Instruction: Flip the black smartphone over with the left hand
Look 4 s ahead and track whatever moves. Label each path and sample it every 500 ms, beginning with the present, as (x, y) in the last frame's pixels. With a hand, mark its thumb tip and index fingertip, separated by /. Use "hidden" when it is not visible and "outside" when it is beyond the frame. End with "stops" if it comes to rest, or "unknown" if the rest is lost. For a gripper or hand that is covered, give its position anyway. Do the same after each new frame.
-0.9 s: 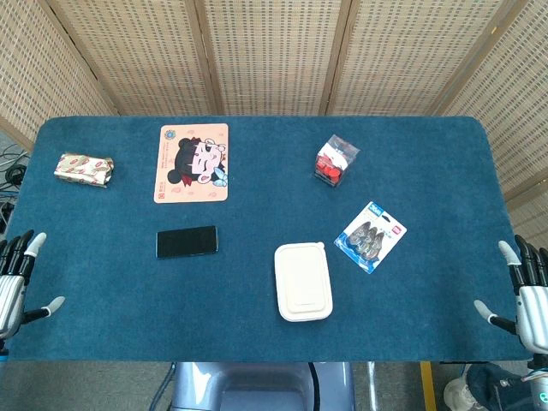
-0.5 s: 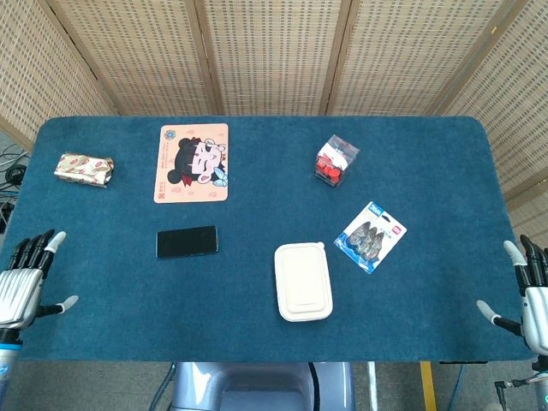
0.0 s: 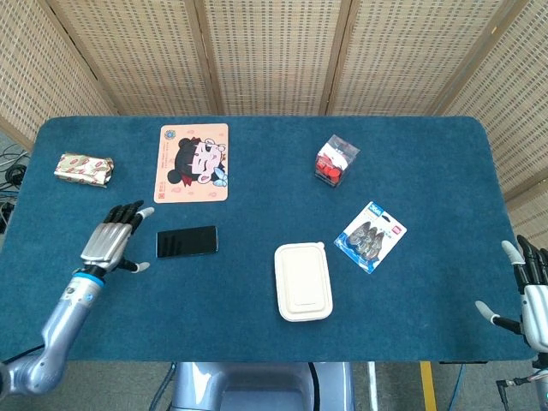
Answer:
black smartphone with turquoise back: (187, 241) (187, 241) (187, 241) (187, 241) (186, 243) (228, 244) (246, 244) (214, 247) (192, 261)
left robot hand: (148, 265)/(153, 210) (196, 260)/(204, 220) (207, 256)/(212, 218) (211, 257)/(214, 221) (211, 259)/(214, 227) (235, 261)/(239, 225) (242, 258)/(246, 219) (208, 258)/(211, 222) (155, 263)/(140, 202)

